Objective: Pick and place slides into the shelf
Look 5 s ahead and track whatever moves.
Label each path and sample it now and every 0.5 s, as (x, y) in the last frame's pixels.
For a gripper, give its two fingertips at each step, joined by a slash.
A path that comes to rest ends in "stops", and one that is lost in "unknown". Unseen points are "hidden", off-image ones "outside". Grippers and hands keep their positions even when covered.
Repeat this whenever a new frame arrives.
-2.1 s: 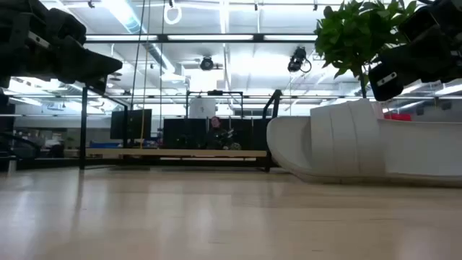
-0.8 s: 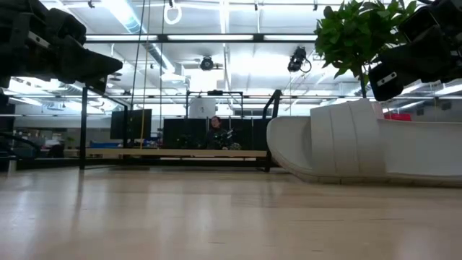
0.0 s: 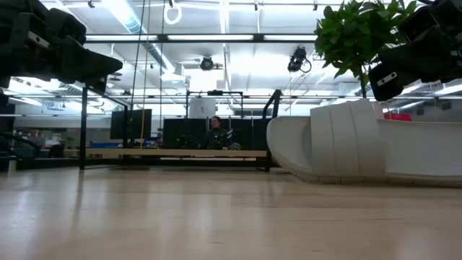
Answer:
robot's left gripper: (121, 66)/(119, 64) (121, 66)/(119, 64) (121, 66)/(120, 64) (121, 66)/(119, 64) (121, 65)/(120, 64) (125, 54)/(124, 53) (125, 54)/(124, 53) (125, 55)/(123, 52) (125, 58)/(123, 56) stops
robot's right gripper: (383, 54)/(381, 55) (383, 54)/(382, 55) (383, 54)/(381, 55) (383, 54)/(381, 55) (376, 31)/(374, 32) (380, 1)/(380, 2) (416, 4)/(415, 6) (391, 61)/(389, 61) (381, 92)/(373, 93) (392, 97)/(359, 104) (381, 95)/(344, 101)

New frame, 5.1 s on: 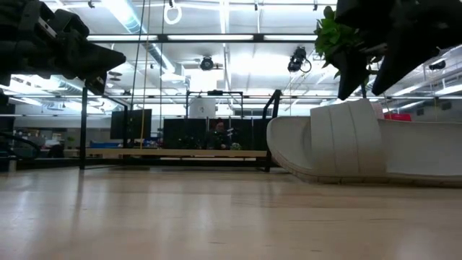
white slide sandal: (372, 146) (372, 146) (371, 143) (370, 138) (341, 106) (271, 30) (233, 43) (170, 33) (155, 30) (158, 44) (158, 41)
robot's left gripper: (125, 60)/(123, 58) (124, 60)/(123, 59) (124, 61)/(124, 60) (124, 63)/(123, 62) (124, 66)/(123, 65) (124, 66)/(123, 64) (128, 51)/(126, 49) (126, 50)/(123, 46) (123, 57)/(115, 48) (116, 71)/(108, 62) (117, 75)/(109, 65)
robot's right gripper: (375, 93)/(340, 99) (379, 99)/(348, 105) (376, 136)/(346, 135) (363, 143)/(349, 142) (348, 104)/(345, 105) (269, 23)/(270, 26) (253, 43)/(255, 46) (188, 24)/(191, 27) (178, 24)/(181, 26) (186, 40)/(189, 42) (179, 38)/(181, 40)

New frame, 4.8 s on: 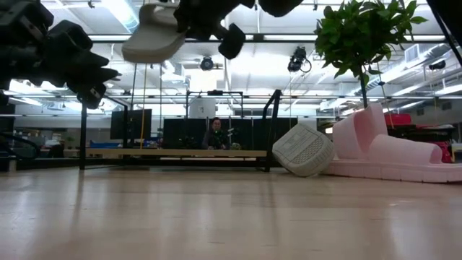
white slide sandal: (155, 35) (162, 51) (141, 56) (145, 95) (142, 98) (142, 86) (139, 93) (136, 100) (133, 104) (131, 105) (130, 111)
robot's left gripper: (116, 74)/(109, 64) (107, 69)/(99, 59) (96, 41)/(88, 32) outside outside outside outside outside outside (97, 2)/outside (100, 6)/(99, 5)
robot's right gripper: (180, 31)/(183, 33) (182, 48)/(184, 50) (160, 50)/(162, 52) (162, 92)/(164, 93) (162, 97)/(164, 98) (161, 83)/(163, 84) (162, 84)/(164, 86) (154, 83)/(156, 85) (155, 100)/(156, 101) (150, 99)/(152, 100) (151, 108)/(153, 109)

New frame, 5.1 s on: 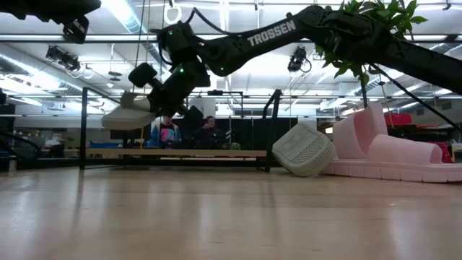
white slide sandal: (130, 113) (134, 117) (131, 115) (128, 117) (128, 118) (133, 120) (127, 119) (131, 121) (135, 124) (137, 125) (137, 127)
robot's left gripper: (100, 6)/(99, 4) (100, 5)/(99, 4) (101, 6)/(99, 4) (100, 6)/(99, 4) (100, 12)/(98, 10) (100, 12)/(98, 10) (118, 19)/(117, 17) (129, 60)/(129, 60) (122, 53)/(122, 53) stops
robot's right gripper: (151, 111)/(153, 112) (153, 115)/(155, 117) (151, 113)/(153, 114) (148, 116)/(150, 117) (147, 119)/(149, 121) (151, 121)/(153, 123) (146, 119)/(148, 121) (143, 117)/(145, 119) (151, 120)/(153, 121) (157, 124)/(159, 125) (156, 125)/(159, 128)

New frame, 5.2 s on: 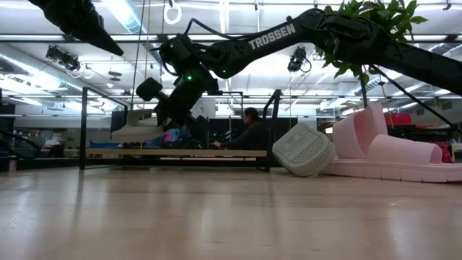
white slide sandal: (138, 127) (143, 130) (142, 132) (138, 133) (132, 133) (131, 133) (130, 134) (128, 134) (128, 135) stops
robot's right gripper: (156, 126)/(159, 128) (154, 127)/(160, 132) (146, 118)/(158, 128) (143, 124)/(158, 133) (137, 125)/(154, 134) (135, 125)/(154, 134) (131, 124)/(152, 134) (128, 117)/(148, 128) (129, 125)/(150, 134) (127, 126)/(148, 135) (131, 132)/(152, 138)

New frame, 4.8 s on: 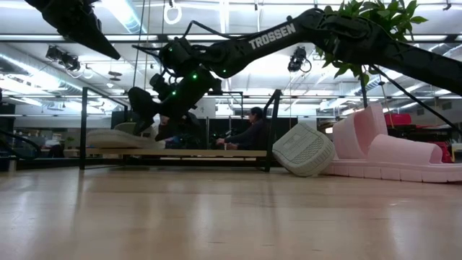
white slide sandal: (304, 150) (304, 150) (304, 150) (304, 150) (304, 150) (304, 150) (304, 150) (304, 150) (307, 149) (309, 144) (311, 139)
robot's right gripper: (131, 132)/(152, 139) (136, 107)/(157, 116) (220, 16)/(237, 28) outside/(302, 9) (335, 107)/(369, 107) (331, 137)/(365, 139) (323, 130)/(351, 146) (314, 131)/(339, 147) (302, 137)/(327, 151) (308, 149)/(322, 156) (306, 115)/(311, 119)

